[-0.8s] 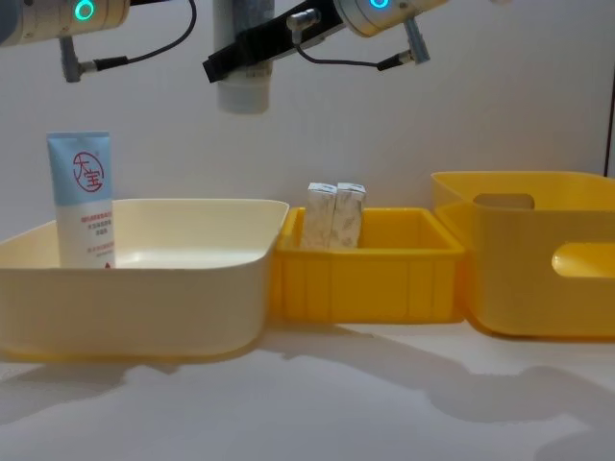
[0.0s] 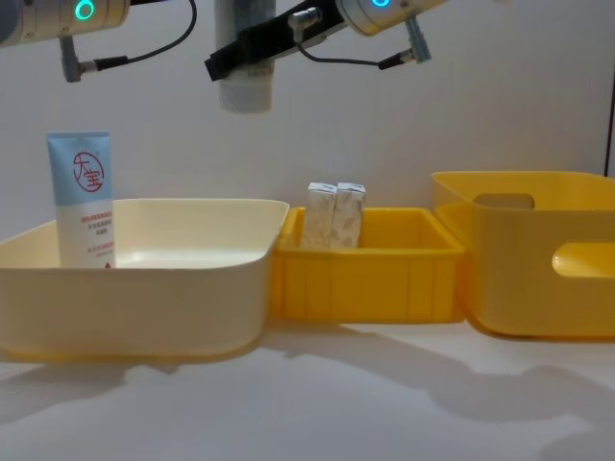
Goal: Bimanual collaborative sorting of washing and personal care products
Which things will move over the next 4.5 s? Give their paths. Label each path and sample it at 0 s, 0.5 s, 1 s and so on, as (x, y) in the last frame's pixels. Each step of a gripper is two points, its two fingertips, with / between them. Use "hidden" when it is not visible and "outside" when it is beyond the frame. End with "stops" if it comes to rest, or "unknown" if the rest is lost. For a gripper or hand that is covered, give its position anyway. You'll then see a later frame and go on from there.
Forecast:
blue and white cleanser tube: (246, 27) (300, 15) (384, 12) (479, 16) (532, 43) (545, 88) (592, 246) (582, 272) stops
right gripper: (212, 70)/(246, 65) (267, 56)/(303, 52) (353, 50)/(389, 46) (448, 59)/(485, 51) (506, 90)/(547, 79) (520, 123)/(574, 108) (524, 133)/(586, 120) (526, 134)/(589, 121) (524, 133)/(585, 119) (505, 108)/(567, 89)

